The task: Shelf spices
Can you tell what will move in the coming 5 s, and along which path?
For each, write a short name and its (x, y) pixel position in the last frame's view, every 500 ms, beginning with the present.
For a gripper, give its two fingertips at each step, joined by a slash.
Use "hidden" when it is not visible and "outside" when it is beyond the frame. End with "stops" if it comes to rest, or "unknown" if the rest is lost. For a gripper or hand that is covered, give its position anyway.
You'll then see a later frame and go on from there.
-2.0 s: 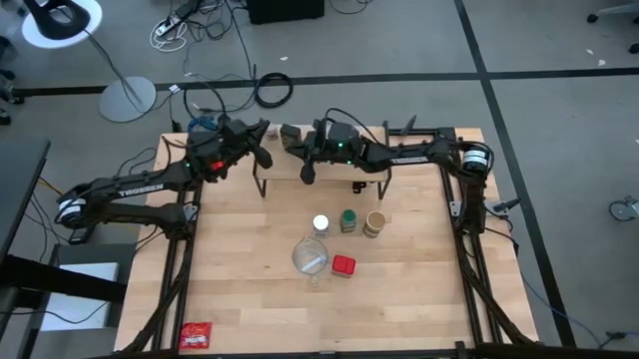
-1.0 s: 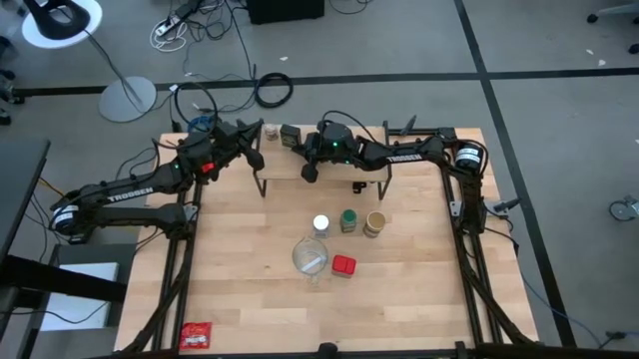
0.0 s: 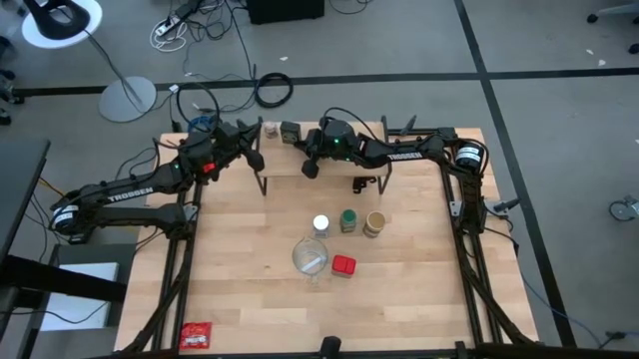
robot's left gripper: (261, 125)/(261, 125) (261, 126)/(261, 126) (261, 126)/(261, 126) (261, 126)/(261, 126) (265, 133)/(265, 133) (283, 156)/(284, 158) (293, 170)/(295, 181) (295, 177)/(298, 195) (287, 181)/(292, 198) (271, 172)/(278, 187) (255, 175)/(263, 189)
robot's right gripper: (295, 144)/(295, 144) (295, 141)/(295, 141) (296, 139)/(296, 139) (295, 140)/(295, 140) (295, 151)/(295, 151) (335, 151)/(335, 151) (354, 182)/(354, 181) (349, 205)/(350, 193) (333, 232)/(333, 211) (336, 243)/(332, 222) (344, 266)/(343, 245)

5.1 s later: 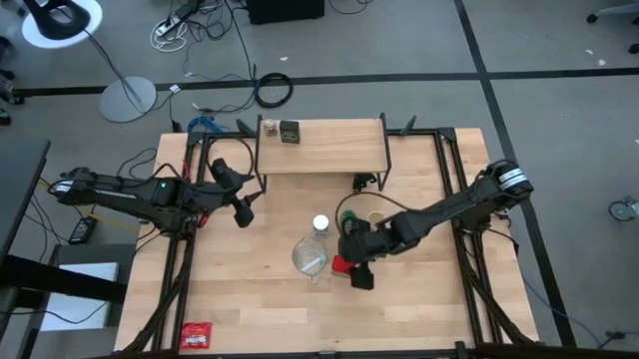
red spice tin: (343, 266) (343, 266) (343, 263) (337, 228) (327, 180) (317, 142) (314, 135) (313, 135) (311, 136) (310, 136) hidden
robot's right gripper: (344, 271)/(344, 249) (344, 279)/(346, 258) (344, 275)/(345, 260) (346, 256)/(347, 241) (326, 171)/(328, 155) (322, 144)/(322, 131) (316, 141)/(317, 127) (315, 145)/(315, 128) (314, 139)/(315, 120) (308, 143)/(308, 134) (290, 150)/(290, 150)

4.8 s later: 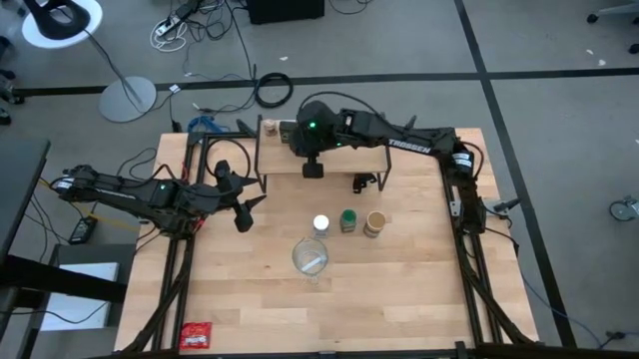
robot's left gripper: (259, 180)/(266, 196) (259, 180)/(266, 196) (259, 180)/(266, 196) (259, 180)/(266, 196) (259, 181)/(266, 196) (267, 186)/(272, 202) (288, 195)/(292, 212) stops
robot's right gripper: (292, 149)/(292, 149) (286, 146)/(286, 146) (287, 136)/(287, 136) (287, 134)/(287, 134) (315, 145)/(315, 145) (353, 170)/(353, 170) (342, 213)/(342, 211) (326, 230)/(326, 210) (325, 231)/(325, 210) (323, 232)/(323, 212) (320, 235)/(320, 216)

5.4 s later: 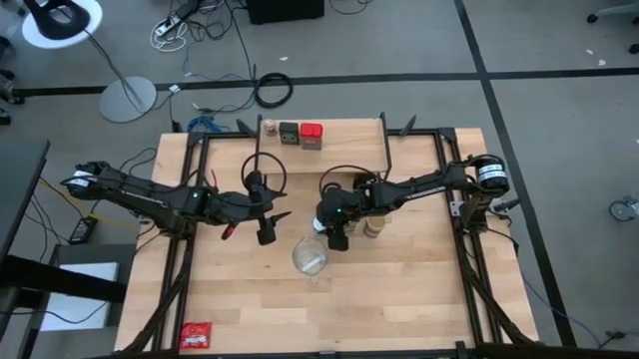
white-lidded spice jar: (321, 226) (319, 212) (323, 174) (334, 135) (342, 123) (339, 127) (335, 128) stops
robot's left gripper: (287, 195)/(291, 212) (286, 195)/(291, 212) (283, 189)/(288, 206) (263, 179)/(270, 195) stops
robot's right gripper: (318, 233)/(318, 219) (315, 221)/(314, 208) (320, 169)/(322, 155) (335, 136)/(338, 124) (340, 126)/(342, 116) (337, 129)/(337, 119) (332, 132)/(332, 118) (332, 133)/(334, 115) (336, 126)/(338, 106) (361, 159)/(363, 139) (354, 213)/(353, 193)

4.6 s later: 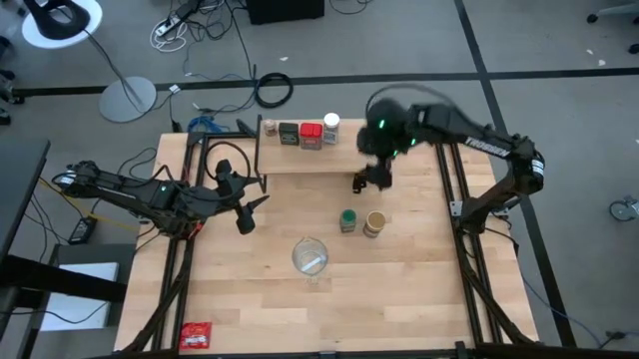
green-lidded spice jar: (348, 220) (348, 220) (347, 221) (346, 222) (345, 215) (347, 178) (348, 141) (348, 136) stops
robot's right gripper: (359, 172)/(359, 152) (356, 216)/(356, 196) (349, 226)/(349, 207) (341, 232)/(341, 214) (340, 231)/(340, 220) (338, 212)/(336, 199) (345, 149)/(346, 136) (344, 140)/(346, 129) (345, 137)/(347, 126) stops

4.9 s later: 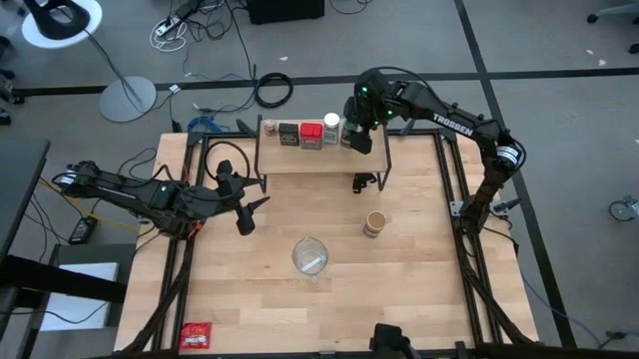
tan-lidded spice jar: (373, 224) (373, 224) (373, 224) (373, 224) (373, 224) (373, 224) (373, 224) (373, 224) (371, 212) (370, 169) (369, 137)
robot's right gripper: (344, 140)/(348, 123) (341, 134)/(345, 115) (358, 137)/(361, 119) (373, 200)/(375, 184) (382, 234)/(385, 210) (375, 229)/(380, 206) (374, 234)/(379, 212) (375, 232)/(377, 215) (373, 230)/(375, 213) (372, 175)/(377, 156) (373, 145)/(380, 129)

